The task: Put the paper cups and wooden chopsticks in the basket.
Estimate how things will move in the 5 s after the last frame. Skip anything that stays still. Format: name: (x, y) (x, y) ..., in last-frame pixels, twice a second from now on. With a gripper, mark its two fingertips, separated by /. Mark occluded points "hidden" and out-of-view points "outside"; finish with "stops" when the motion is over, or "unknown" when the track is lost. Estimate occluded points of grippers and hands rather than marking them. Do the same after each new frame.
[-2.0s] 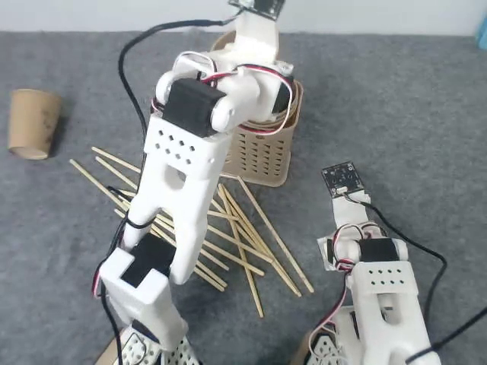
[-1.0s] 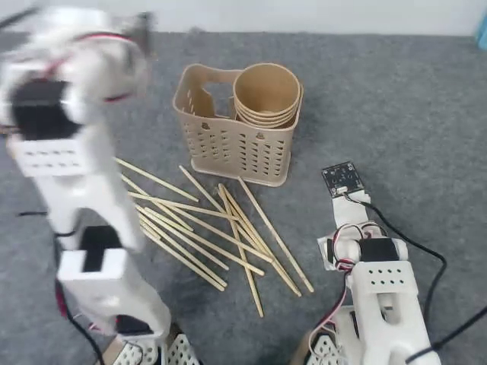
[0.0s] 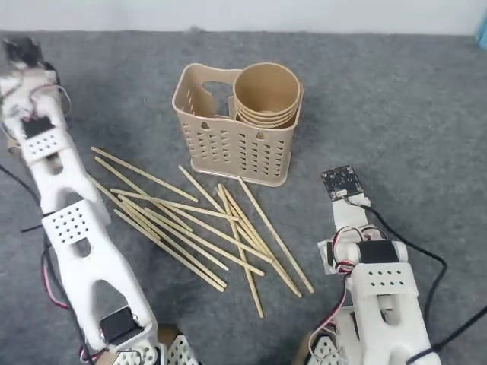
brown paper cup: (34, 123) (35, 126) (9, 176) (0, 189) (1, 215) hidden hidden hidden (27, 187) (24, 195) (21, 201)
left gripper: (29, 106)/(64, 99) (44, 120)/(72, 114) (37, 141)/(68, 132) (19, 166)/(52, 160) outside outside outside outside outside outside outside

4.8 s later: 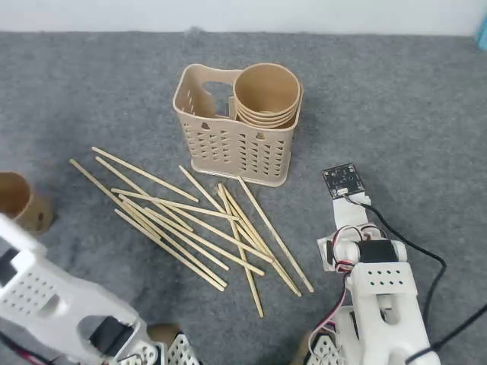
brown paper cup: (21, 202) (21, 200) (21, 200) (22, 203) (23, 173) (109, 106) (197, 69) (248, 61) (255, 73) (262, 85) (267, 94)
left gripper: outside outside (4, 192)/(37, 182) (20, 197)/(39, 188) (27, 171)/(42, 165) (112, 111)/(134, 104) (197, 81)/(223, 76) (245, 76)/(272, 79) (218, 70)/(256, 75) (191, 63)/(240, 70) (137, 71)/(193, 81)

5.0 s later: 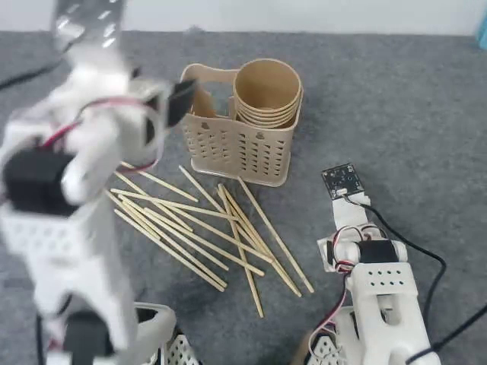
wooden chopstick: (275, 234) (275, 234) (275, 234) (274, 235) (267, 235) (242, 227) (226, 151) (212, 51) (199, 56) (206, 87) (203, 91)
left gripper: (137, 71)/(193, 81) (67, 179)/(107, 163) (88, 211)/(120, 198) (81, 210)/(109, 197) (76, 209)/(100, 196) stops
right gripper: (339, 238)/(348, 236) (321, 240)/(332, 237) (280, 233)/(295, 224) (266, 229)/(278, 221) (251, 226)/(261, 219) (232, 222)/(239, 216) (217, 152)/(228, 147) (203, 46)/(217, 42) (189, 9)/(203, 7) (204, 22)/(219, 17) (240, 80)/(254, 76)

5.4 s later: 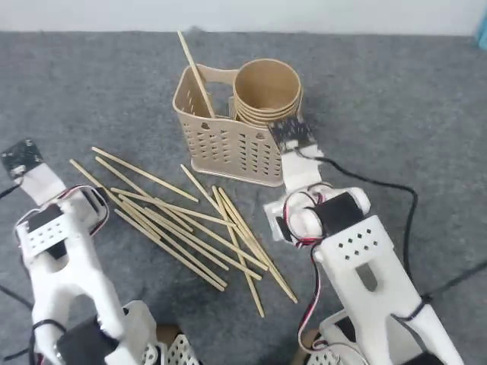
wooden chopstick: (115, 199) (115, 199) (115, 199) (103, 201) (77, 190) (60, 137) (94, 63) (161, 28) (187, 75) (212, 111) (227, 123)
wooden chopstick: (169, 250) (169, 250) (169, 250) (166, 256) (163, 262) stops
left gripper: (75, 204)/(100, 190) (61, 176)/(85, 161) (64, 172)/(87, 161) (60, 165)/(75, 158) (40, 146)/(47, 142) (19, 79)/(26, 75) (56, 6)/(64, 3) (138, 3)/(152, 4) (152, 16)/(192, 21) (113, 43)/(158, 44) (52, 92)/(81, 83)
right gripper: (283, 199)/(297, 193) (298, 234)/(310, 230) (298, 234)/(310, 230) (298, 234)/(310, 230) (298, 234)/(310, 230) (300, 233)/(312, 229) (303, 232)/(315, 228) stops

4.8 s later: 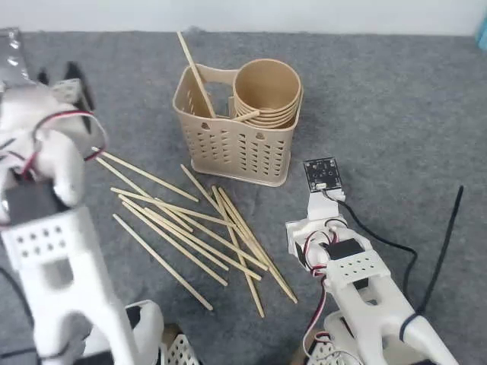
wooden chopstick: (145, 174) (145, 174) (145, 174) (143, 176) (139, 182) (139, 181) (139, 181) (139, 181) (120, 187) (72, 165) (30, 179)
wooden chopstick: (174, 208) (174, 208) (174, 208) (172, 210) (168, 218) (169, 218) (169, 217) (169, 217) (164, 224) stops
wooden chopstick: (202, 243) (202, 243) (202, 243) (202, 244) (201, 246) (200, 247) (200, 247) (200, 247) (196, 252) stops
wooden chopstick: (212, 233) (212, 233) (212, 233) (211, 234) (210, 236) (209, 236) (209, 236) (209, 236) (204, 244) stops
left gripper: (43, 70)/(73, 62) (67, 125)/(93, 114) (90, 155)/(111, 144) (90, 156)/(108, 147) (84, 151)/(92, 146) (56, 128)/(66, 122) (79, 155)/(97, 148) (90, 155)/(107, 148) (92, 153)/(99, 148) (47, 123)/(54, 119) outside
right gripper: (305, 230)/(317, 226) (305, 230)/(317, 226) (305, 230)/(317, 226) (305, 230)/(317, 226) (305, 230)/(317, 226) (305, 230)/(317, 226) (305, 230)/(317, 226) (305, 230)/(317, 226) (305, 230)/(317, 226) (303, 232)/(316, 228) (286, 234)/(298, 229)

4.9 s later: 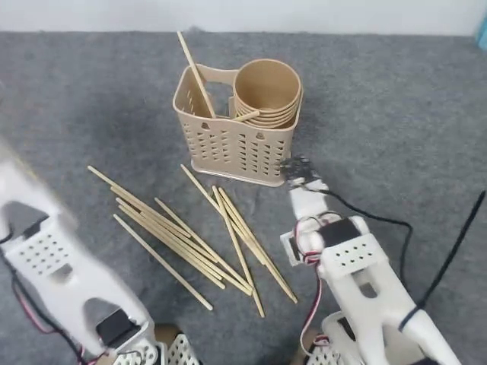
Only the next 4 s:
wooden chopstick: (30, 173) (29, 201) (34, 205) (40, 207) (40, 211) (49, 221) (91, 241) (107, 249) (107, 248)
wooden chopstick: (223, 214) (223, 214) (223, 214) (223, 213) (221, 207) (214, 179) (217, 126) (209, 85) (196, 51)
wooden chopstick: (258, 245) hidden (258, 245) (256, 243) (253, 241) (250, 234) (241, 240) (238, 242) (238, 242)
left gripper: outside outside (0, 148)/(0, 143) (0, 151)/(0, 146) (0, 160)/(0, 154) (0, 173)/(6, 167) (46, 203)/(52, 197) (65, 214)/(71, 208) (65, 213)/(71, 207)
right gripper: (297, 234)/(309, 230) (243, 234)/(255, 225) (221, 221)/(235, 211) (220, 214)/(230, 207) (217, 205)/(224, 200) (208, 181)/(217, 176) (208, 122)/(219, 117) (200, 69)/(212, 65) (187, 20)/(199, 19)

